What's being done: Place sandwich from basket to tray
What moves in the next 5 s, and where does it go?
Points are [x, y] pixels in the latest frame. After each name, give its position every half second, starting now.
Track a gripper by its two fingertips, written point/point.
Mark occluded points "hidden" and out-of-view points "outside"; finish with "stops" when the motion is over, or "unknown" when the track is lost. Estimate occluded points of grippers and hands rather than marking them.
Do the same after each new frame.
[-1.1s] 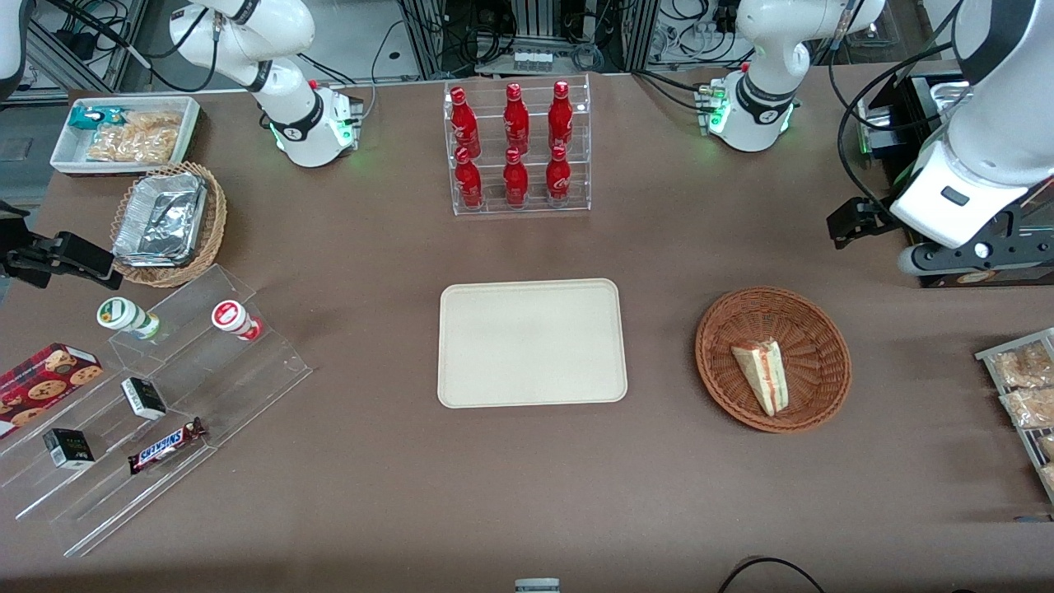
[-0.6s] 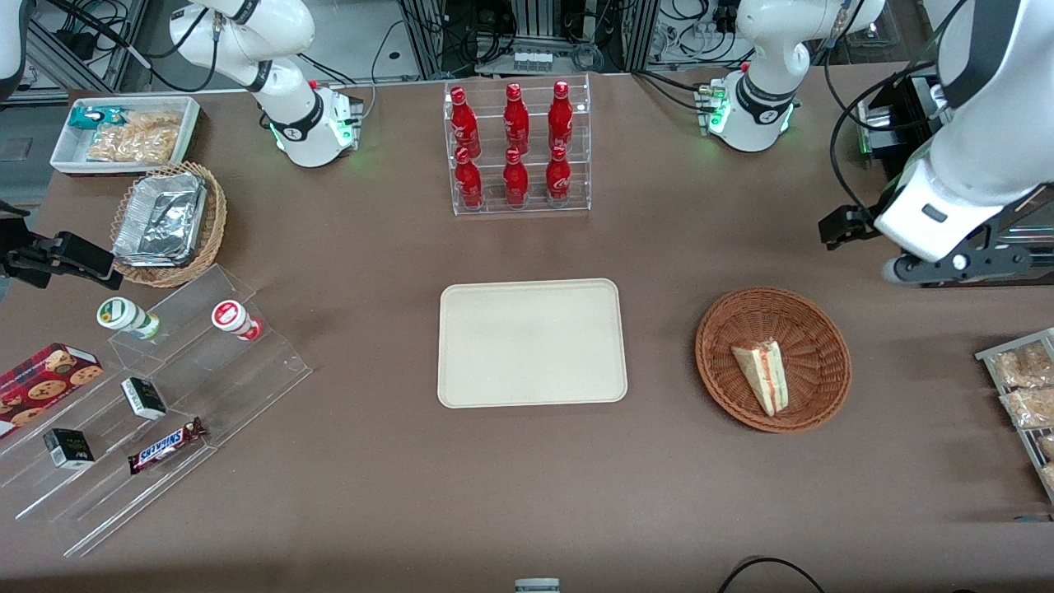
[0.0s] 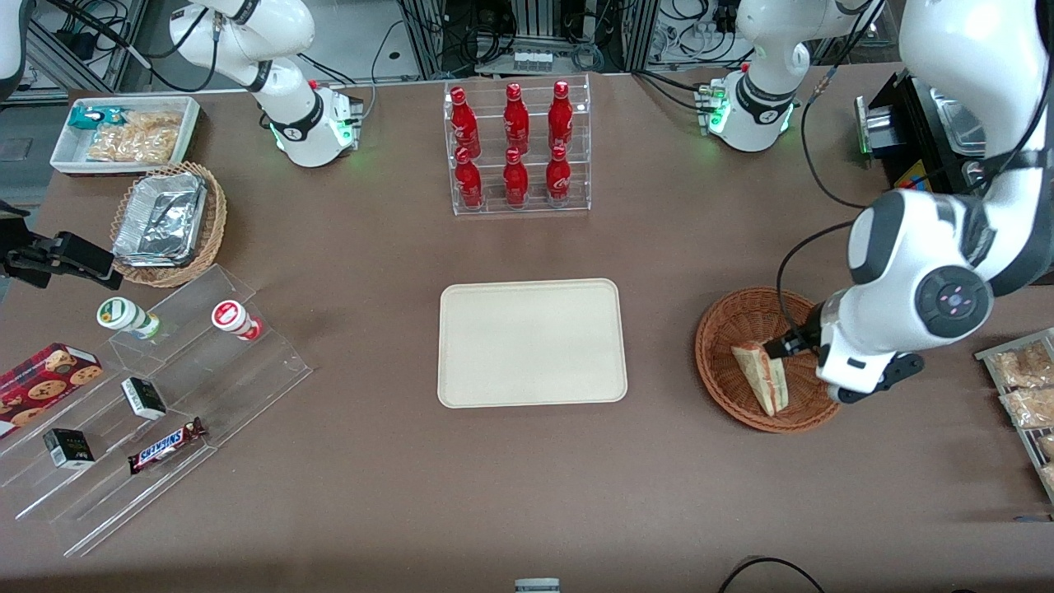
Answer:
wrapped triangular sandwich: [761, 374] [761, 374] [761, 374] [760, 378] [709, 372] [608, 349] [558, 346] [548, 341] stops
gripper: [771, 348]/[817, 325] [746, 374]/[784, 349] [744, 367]/[782, 344] [748, 363]/[767, 353] [722, 356]/[732, 354] [589, 312]/[597, 312] [555, 324]/[563, 323] [532, 332]/[568, 328] [592, 358]/[643, 343] [761, 324]/[822, 311] [823, 238]/[890, 225]

